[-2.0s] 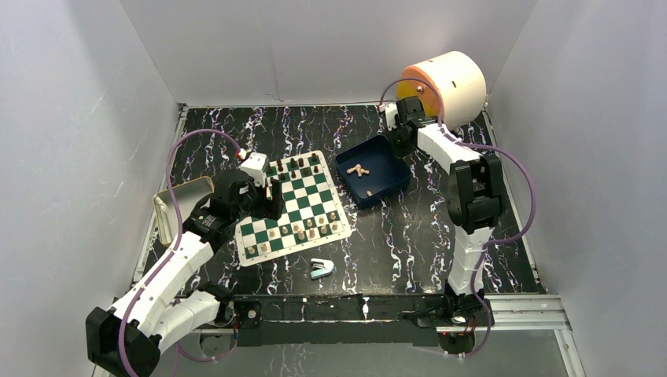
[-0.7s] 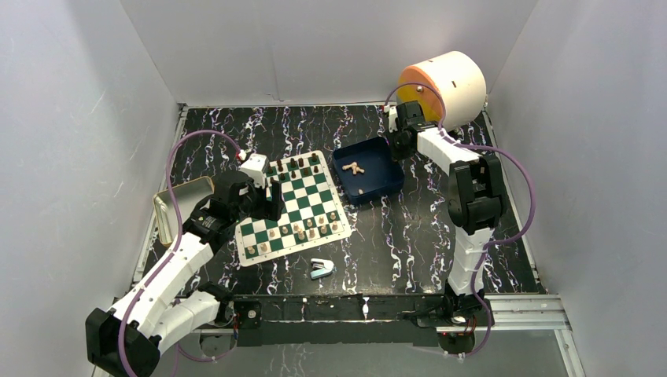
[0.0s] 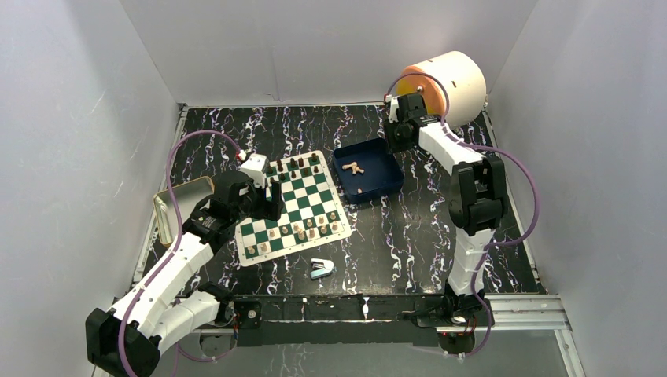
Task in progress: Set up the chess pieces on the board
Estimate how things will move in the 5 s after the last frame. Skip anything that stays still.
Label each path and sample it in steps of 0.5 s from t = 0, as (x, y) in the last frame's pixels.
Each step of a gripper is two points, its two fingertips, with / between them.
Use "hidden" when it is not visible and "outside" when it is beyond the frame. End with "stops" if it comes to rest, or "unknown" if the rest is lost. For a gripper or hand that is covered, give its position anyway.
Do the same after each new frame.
light wooden pawn: (360, 170) (360, 170) hidden hidden hidden hidden hidden (377, 273) (375, 280) stops
robot's left gripper: (258, 197)/(282, 203) (257, 197)/(282, 202) (256, 196)/(281, 202) (256, 197)/(281, 202) (257, 197)/(281, 202) (263, 195)/(286, 201) (277, 194)/(294, 203) (271, 197)/(290, 207) stops
robot's right gripper: (387, 151)/(394, 149) (364, 158)/(370, 154) (355, 173)/(360, 167) (356, 174)/(360, 168) (359, 166)/(361, 164) (367, 181)/(370, 180) (375, 231)/(378, 231) (375, 271)/(378, 270) (374, 284)/(377, 283) stops

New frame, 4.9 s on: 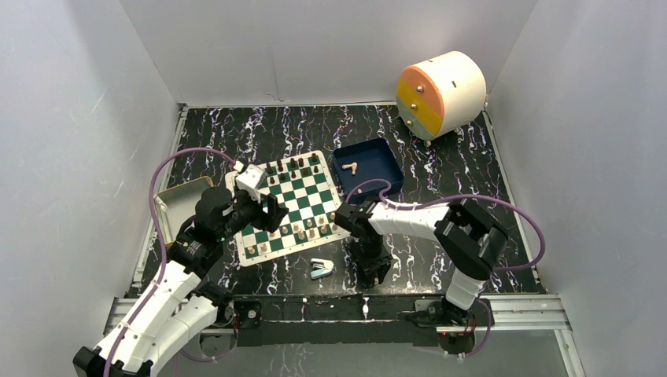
light wooden pawn: (375, 280) (375, 280) (375, 280) (368, 267) hidden hidden hidden (302, 207) stops
robot's left gripper: (270, 198)/(288, 208) (270, 198)/(289, 208) (270, 198)/(289, 208) (261, 196)/(281, 205) (226, 166)/(254, 172) (209, 161)/(237, 163) (211, 170)/(238, 171) (217, 178)/(243, 179) (220, 181)/(246, 182) (233, 185)/(258, 186) (264, 189)/(282, 191)
robot's right gripper: (373, 283)/(380, 280) (373, 278)/(380, 275) (375, 278)/(379, 277) (361, 257)/(364, 256) (312, 216)/(315, 215) (282, 214)/(285, 212) (281, 207)/(283, 205) (299, 202)/(303, 200) (301, 207)/(307, 204) (304, 199)/(310, 196) (334, 193)/(334, 193)

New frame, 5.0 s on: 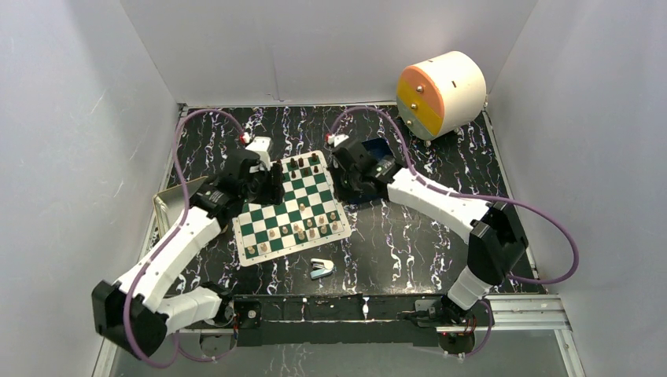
light wooden pawn: (302, 207) (302, 207) hidden hidden hidden hidden hidden hidden hidden (255, 231) (256, 233)
robot's left gripper: (266, 189)/(283, 191) (286, 196)/(297, 197) (293, 198)/(304, 199) (297, 201)/(308, 203) (297, 200)/(309, 202) (298, 202)/(308, 204) (300, 205)/(304, 205) (294, 200)/(298, 200) (266, 201)/(270, 201) (252, 220)/(256, 219) (254, 228)/(257, 227)
robot's right gripper: (335, 195)/(335, 195) (350, 227)/(350, 227) (345, 223)/(345, 223) (346, 228)/(346, 228) (345, 229)/(345, 229) (345, 231)/(345, 231) (347, 234)/(347, 234) (338, 227)/(356, 222) (334, 216)/(360, 210) (338, 215)/(365, 208) (339, 214)/(366, 207)

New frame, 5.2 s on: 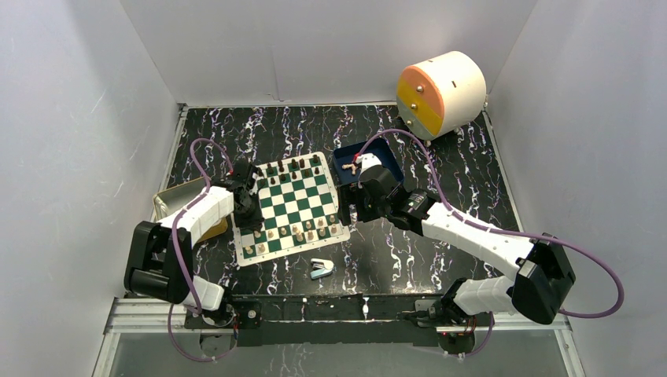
robot's left gripper: (254, 231)/(258, 230) (255, 232)/(259, 231) (255, 234)/(261, 232) (254, 226)/(263, 224) (258, 188)/(270, 187) (257, 198)/(283, 201) (252, 196)/(279, 200) (251, 196)/(276, 200) stops
robot's right gripper: (339, 214)/(365, 207) (338, 215)/(365, 207) (339, 216)/(365, 208) (344, 209)/(371, 201) (355, 178)/(377, 172) (365, 167)/(377, 164) (360, 163)/(371, 160) (353, 164)/(365, 160) (351, 169)/(360, 166) stops

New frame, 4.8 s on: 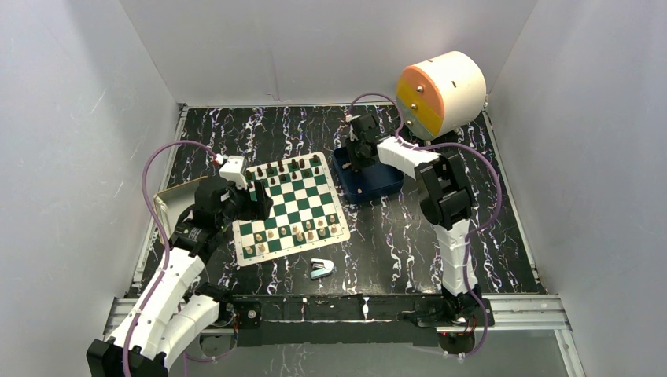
light wooden pawn: hidden (355, 169) (354, 161) (344, 160) (335, 159) (335, 155) (336, 156) hidden (325, 161) hidden hidden
robot's left gripper: (247, 198)/(272, 200) (248, 198)/(271, 200) (261, 187)/(279, 187) (299, 170)/(313, 174) (320, 163)/(333, 166) (324, 159)/(336, 161) (328, 158)/(338, 159) (332, 158)/(335, 158) (324, 165)/(327, 165) (267, 190)/(270, 190) (248, 225)/(251, 225)
robot's right gripper: (353, 168)/(359, 166) (353, 164)/(357, 163) (356, 156)/(360, 157) (344, 163)/(347, 166) (336, 155)/(338, 158) (336, 149)/(337, 152) (335, 151)/(336, 154) (334, 153)/(336, 156) (340, 155)/(355, 171) (363, 174)/(384, 181) (373, 181)/(395, 185)

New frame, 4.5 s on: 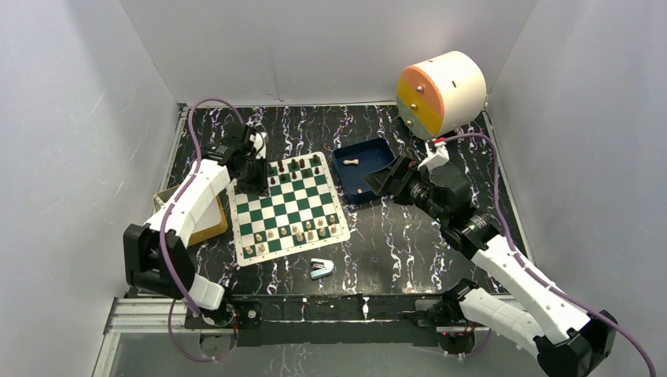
robot's left gripper: (265, 194)/(268, 194) (247, 227)/(250, 226) (243, 238)/(246, 238) (244, 240)/(248, 239) (246, 242)/(249, 241) (245, 234)/(252, 234) (245, 200)/(260, 198) (254, 177)/(280, 176) (248, 197)/(274, 193) stops
robot's right gripper: (364, 175)/(385, 182) (373, 181)/(396, 185) (377, 181)/(399, 184) (376, 181)/(399, 184) (375, 183)/(398, 186) (371, 186)/(394, 189) (374, 188)/(401, 189) (359, 171)/(384, 165) (357, 166)/(368, 155) (351, 165)/(358, 151) (349, 170)/(355, 154)

